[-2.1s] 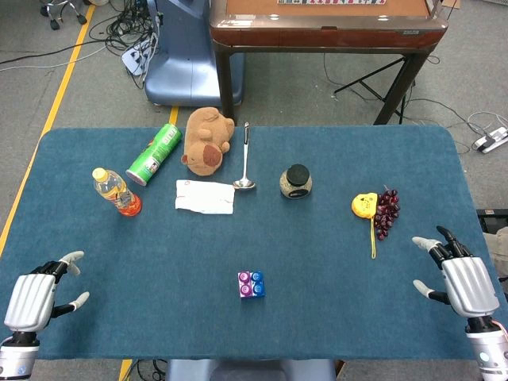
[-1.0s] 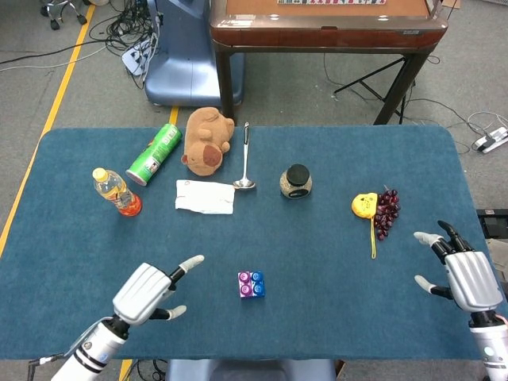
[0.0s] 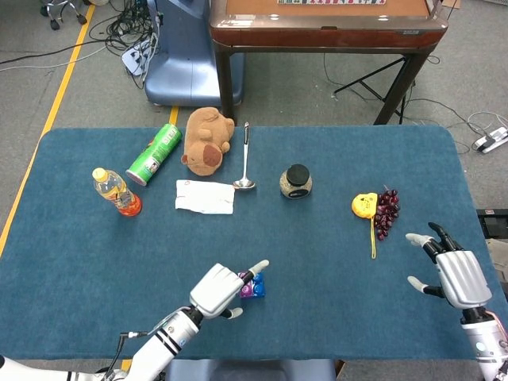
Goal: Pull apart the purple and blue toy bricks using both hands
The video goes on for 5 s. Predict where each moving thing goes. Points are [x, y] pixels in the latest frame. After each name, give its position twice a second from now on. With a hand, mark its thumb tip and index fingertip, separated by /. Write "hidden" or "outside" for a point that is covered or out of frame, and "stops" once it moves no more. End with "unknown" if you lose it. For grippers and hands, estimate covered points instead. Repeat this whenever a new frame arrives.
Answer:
purple toy brick: [245, 284] [245, 284] [245, 284] [244, 282] [242, 278] [242, 277] [242, 277] [241, 276] [242, 276] [238, 275] [233, 266]
blue toy brick: [252, 285] [252, 285] [252, 285] [251, 284] [249, 280] [248, 279] [248, 279] [248, 279] [247, 279] [245, 278] [242, 268]
left robot hand: [241, 310]/[268, 262] [250, 305]/[277, 258] [252, 301]/[280, 257] [247, 297]/[273, 255] [239, 293]/[262, 255] [238, 291]/[260, 257] [237, 290]/[256, 260] [236, 289]/[252, 260] [234, 289]/[249, 260] [231, 288]/[244, 259] [229, 281]/[237, 251]
right robot hand: [409, 278]/[406, 236] [409, 278]/[406, 236] [407, 279]/[405, 237] [407, 278]/[404, 237] [405, 278]/[403, 237] [404, 278]/[401, 237] [403, 280]/[400, 238] [400, 280]/[397, 239] [398, 280]/[395, 239] [393, 277]/[390, 236] [369, 269]/[364, 227]

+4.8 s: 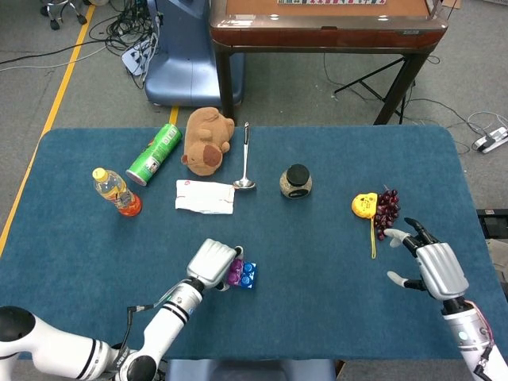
purple toy brick: [235, 271] [230, 258] [232, 247] [232, 245] [231, 244] [231, 245] [232, 246] [222, 248] [213, 265] [193, 261] [184, 262]
blue toy brick: [242, 275] [243, 259] [248, 247] [247, 245] [246, 244] [247, 244] [249, 244] [260, 243] [285, 240] [253, 238] [258, 238]
left robot hand: [229, 286]/[240, 256] [230, 275]/[233, 242] [235, 265]/[233, 232] [235, 263]/[232, 230] [234, 262]/[231, 229] [234, 263]/[231, 230] [234, 264]/[231, 231] [225, 265]/[221, 233] [213, 280]/[214, 251] [198, 272]/[199, 219] [131, 265]/[124, 216]
right robot hand: [388, 273]/[385, 232] [341, 262]/[333, 220] [300, 252]/[288, 211] [271, 256]/[258, 216] [255, 257]/[243, 220] [252, 256]/[244, 226] [256, 257]/[247, 227] [269, 256]/[260, 226] [293, 252]/[283, 224] [314, 245]/[297, 192] [375, 246]/[367, 188]

